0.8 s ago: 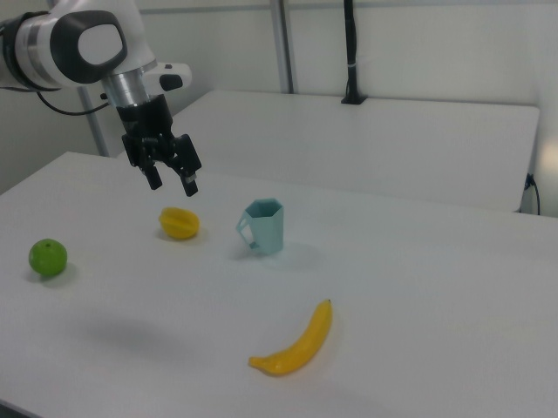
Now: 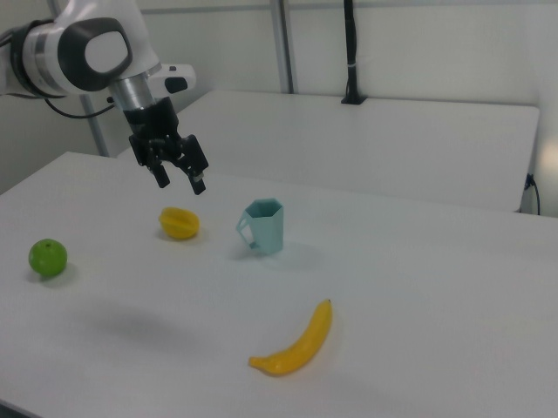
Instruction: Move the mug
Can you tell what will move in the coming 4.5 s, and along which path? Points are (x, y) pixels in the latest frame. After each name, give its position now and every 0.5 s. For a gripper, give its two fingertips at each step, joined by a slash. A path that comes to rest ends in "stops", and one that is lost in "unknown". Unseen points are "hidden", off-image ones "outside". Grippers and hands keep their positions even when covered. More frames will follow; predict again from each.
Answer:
teal hexagonal mug: (262, 226) (262, 226) (262, 226) (263, 226) (255, 225) (239, 227) (216, 254) (208, 264) stops
gripper: (200, 192)/(167, 186) (226, 210)/(204, 196) (242, 239)/(227, 221) (248, 240)/(240, 230) (250, 235)/(245, 231) (221, 241)/(214, 237) (195, 275)/(187, 273) (198, 279)/(175, 273) (190, 215)/(162, 211) (185, 173)/(149, 168)

